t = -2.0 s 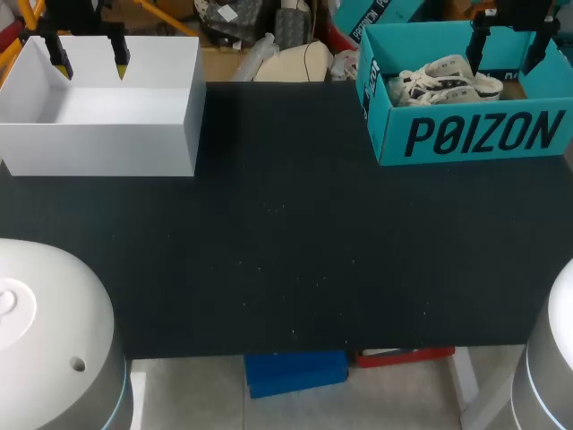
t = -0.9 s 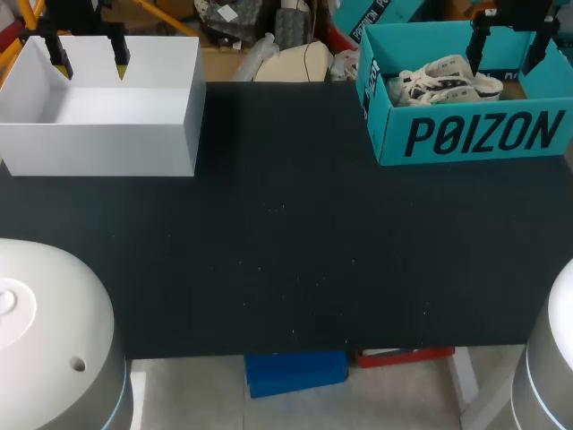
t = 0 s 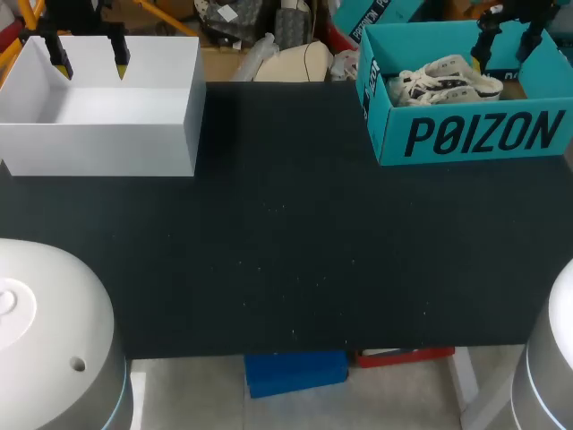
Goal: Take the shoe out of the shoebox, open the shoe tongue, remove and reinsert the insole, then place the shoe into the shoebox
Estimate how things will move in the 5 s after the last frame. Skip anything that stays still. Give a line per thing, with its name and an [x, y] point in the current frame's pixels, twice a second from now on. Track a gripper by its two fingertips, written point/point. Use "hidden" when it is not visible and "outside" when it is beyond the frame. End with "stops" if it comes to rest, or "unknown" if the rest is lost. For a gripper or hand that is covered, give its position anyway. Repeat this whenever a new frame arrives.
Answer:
black and white canvas sneaker: [447, 105] [447, 105] [447, 105] [447, 105] [447, 105] [447, 105] [447, 105] [452, 96] [462, 79] [462, 59] [390, 62]
robot's right gripper: [478, 69]/[516, 57] [487, 77]/[506, 56] [483, 71]/[481, 46] [469, 72]/[460, 57] [466, 90]/[461, 81] [460, 104]/[456, 95] [453, 115]/[450, 108] [454, 108]/[454, 108] [463, 70]/[463, 70] [462, 42]/[462, 42] [391, 41]/[391, 40]

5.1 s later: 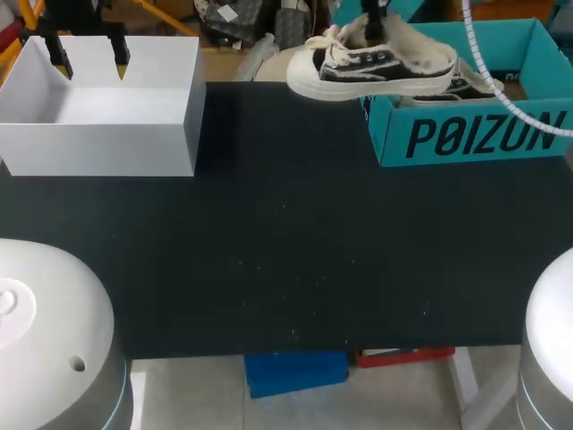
black and white canvas sneaker: [372, 64] [295, 149] [282, 203] [284, 218] stops
white and blue insole: hidden [298, 155] [286, 208] [288, 222] stops
robot's right gripper: [369, 49]/[369, 49] [296, 133]/[296, 133] [284, 192]/[284, 191] [290, 207]/[290, 200] [294, 187]/[288, 155] [330, 178]/[317, 141] [343, 178]/[331, 141] [345, 179]/[333, 142] [364, 199]/[356, 162] [359, 221]/[353, 185] [341, 232]/[336, 198]

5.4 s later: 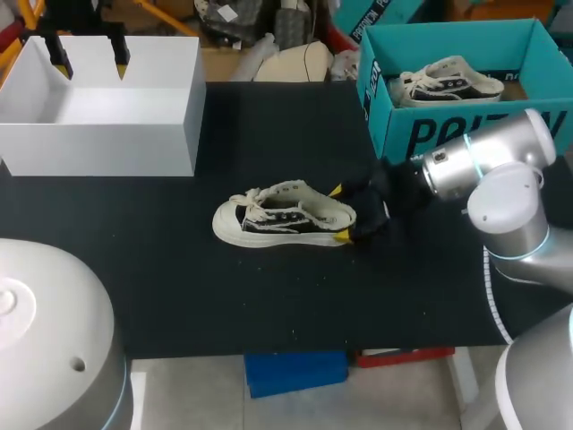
robot's left gripper: [74, 74]/[120, 74] [74, 74]/[120, 74] [74, 74]/[120, 73] [128, 79]/[175, 82] [177, 113]/[226, 117] [180, 114]/[229, 118] [224, 138]/[273, 145] [265, 167]/[311, 180] [278, 188]/[319, 205] [269, 195]/[297, 210] [280, 204]/[281, 204]
robot's right gripper: [335, 237]/[330, 203] [331, 244]/[327, 211] stops

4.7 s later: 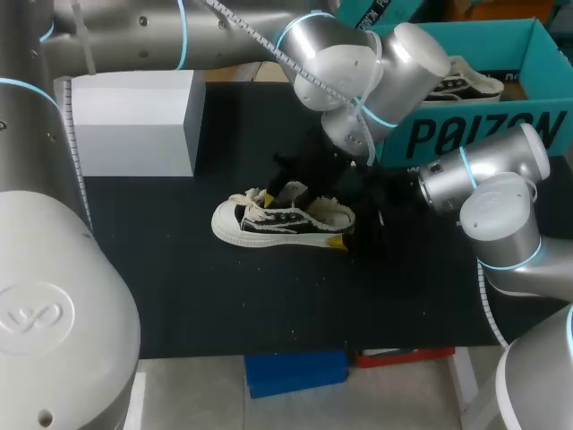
robot's left gripper: [269, 200]/[286, 210] [285, 198]/[286, 199] [269, 184]/[270, 185] [221, 184]/[237, 190] [188, 189]/[231, 201] [184, 201]/[226, 212] [204, 178]/[245, 191] [257, 176]/[265, 179] [267, 178]/[267, 178] [277, 176]/[277, 176] [285, 184]/[285, 184]

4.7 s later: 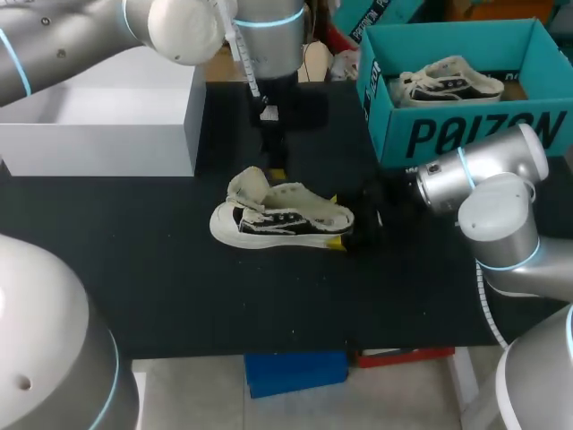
robot's left gripper: [285, 174]/[285, 174] [287, 190]/[287, 190] [297, 195]/[297, 195] [298, 211]/[298, 211] [299, 227]/[299, 227] [300, 233]/[300, 233] [302, 228]/[299, 236] [296, 226]/[294, 236] [293, 222]/[291, 234] [291, 215]/[289, 227] [293, 215]/[292, 225]

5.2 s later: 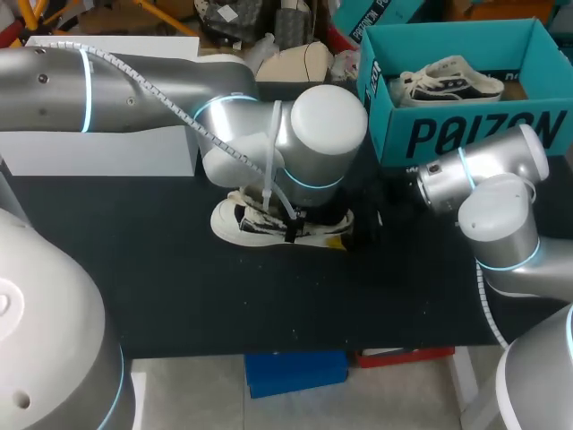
white and blue insole: [286, 223] [286, 222] [287, 221] [289, 219] [290, 217] [292, 215] [294, 216] [295, 217] [296, 216] [298, 214] [301, 212]
robot's left gripper: [295, 215]/[293, 227] [295, 219]/[294, 223] [296, 219]/[296, 223] [298, 210]/[298, 211] [299, 206]/[299, 206] [293, 205]/[293, 205] [306, 205]/[303, 215] [309, 202]/[302, 220] [323, 201]/[316, 218] [341, 199]/[336, 213] [337, 202]/[335, 211]

